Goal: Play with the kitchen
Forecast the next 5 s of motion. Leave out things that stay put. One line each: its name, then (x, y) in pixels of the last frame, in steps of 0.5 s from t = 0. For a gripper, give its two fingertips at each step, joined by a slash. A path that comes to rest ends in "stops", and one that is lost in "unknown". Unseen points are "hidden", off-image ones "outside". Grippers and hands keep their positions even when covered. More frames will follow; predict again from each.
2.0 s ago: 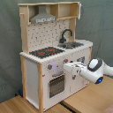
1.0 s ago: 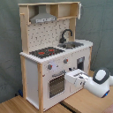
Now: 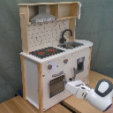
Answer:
gripper: (64, 80)/(69, 78) (65, 81)/(70, 81) (65, 80)/(69, 82) (65, 78)/(67, 81) (64, 75)/(65, 80) (63, 74)/(64, 80) (64, 73)/(64, 80) (66, 73)/(65, 80) (67, 72)/(65, 80) (65, 70)/(64, 78) (62, 69)/(61, 77)

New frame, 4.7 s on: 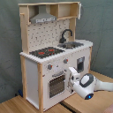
white oven door with window: (57, 86) (57, 86) (57, 86) (57, 86) (57, 86) (59, 88) (61, 89) (62, 90) (63, 91) stops
gripper: (65, 70)/(63, 78) (61, 69)/(59, 77) (62, 70)/(61, 78) (61, 71)/(61, 75) (61, 73)/(61, 73) (63, 74)/(63, 74) (65, 76)/(65, 76) (65, 77)/(65, 77) (66, 79)/(66, 79) (66, 79)/(66, 79) (66, 75)/(66, 84)

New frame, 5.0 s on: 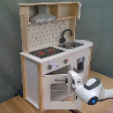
gripper: (66, 75)/(66, 84) (65, 75)/(65, 85) (65, 73)/(65, 83) (65, 66)/(65, 76) (65, 59)/(66, 69) (65, 55)/(67, 65) (66, 52)/(69, 61) (68, 49)/(72, 58) (71, 48)/(75, 57) (72, 51)/(77, 59) (71, 54)/(78, 61)

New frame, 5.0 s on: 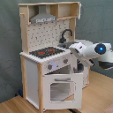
gripper: (71, 54)/(78, 61) (70, 57)/(78, 63) (69, 59)/(77, 65) (68, 61)/(76, 65) (66, 63)/(75, 67) (64, 66)/(73, 69) (64, 70)/(73, 72) (64, 74)/(73, 75) (65, 79)/(74, 79) (64, 80)/(73, 81) (68, 81)/(68, 81)

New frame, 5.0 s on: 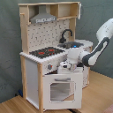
white oven door with window: (63, 92) (63, 93) (63, 95) stops
gripper: (68, 81)/(68, 81) (68, 82)/(68, 82) (70, 84)/(70, 84) (72, 87)/(72, 87) (73, 87)/(73, 87) (71, 82)/(71, 82) (71, 77)/(71, 77) (66, 73)/(75, 77) (66, 69)/(76, 73) (67, 65)/(77, 69) (69, 60)/(79, 64)

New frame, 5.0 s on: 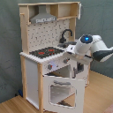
gripper: (69, 60)/(79, 64) (72, 54)/(82, 58) (76, 49)/(86, 53) (79, 45)/(90, 49) (82, 41)/(93, 45) (83, 38)/(93, 42) (83, 34)/(94, 38) (86, 29)/(95, 34) (90, 24)/(98, 31) (96, 21)/(103, 28) (102, 18)/(107, 27)

